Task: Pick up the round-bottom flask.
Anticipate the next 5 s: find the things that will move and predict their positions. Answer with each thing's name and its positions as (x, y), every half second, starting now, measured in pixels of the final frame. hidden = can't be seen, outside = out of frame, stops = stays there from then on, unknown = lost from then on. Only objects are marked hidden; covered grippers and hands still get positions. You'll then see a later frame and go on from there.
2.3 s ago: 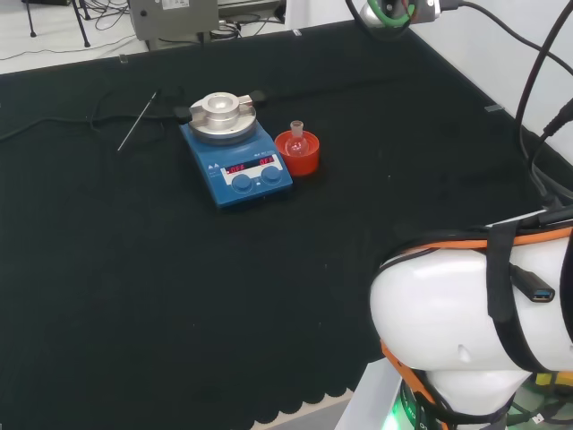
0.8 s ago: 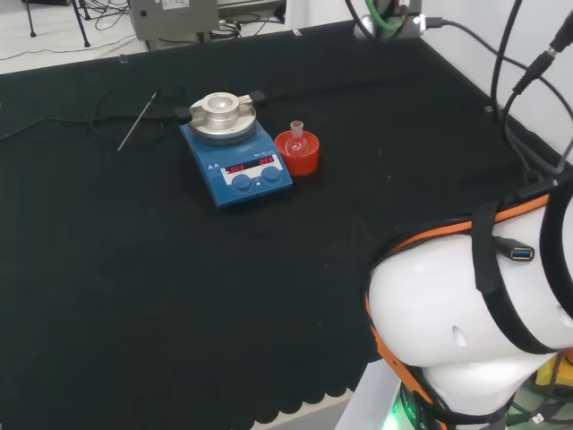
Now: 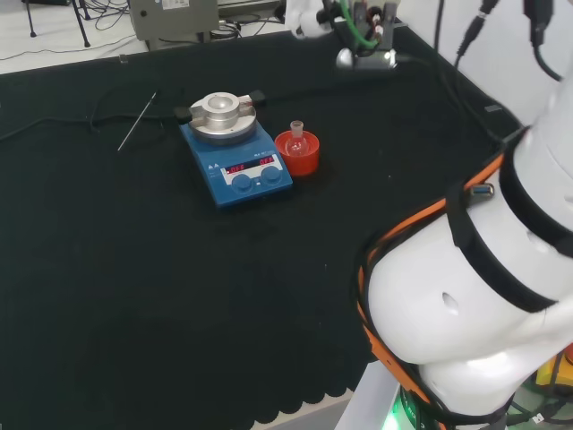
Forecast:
robot's hand: (309, 2) (302, 35) (295, 71) (293, 87) (295, 108) (302, 123) (303, 132) (301, 128) stops

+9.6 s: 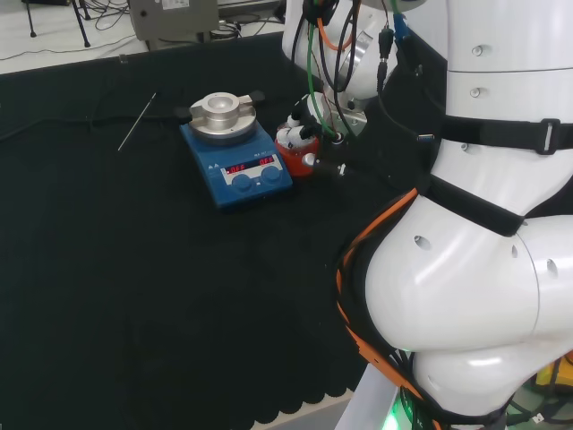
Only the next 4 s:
clear glass round-bottom flask: (293, 142) (292, 142) (292, 142) (292, 142) (292, 142) (292, 142) (293, 139) (298, 127) (302, 117)
robot's hand: (291, 133) (291, 135) (286, 132) (284, 131) (283, 135) (284, 134) (289, 131) (298, 119) (297, 101)

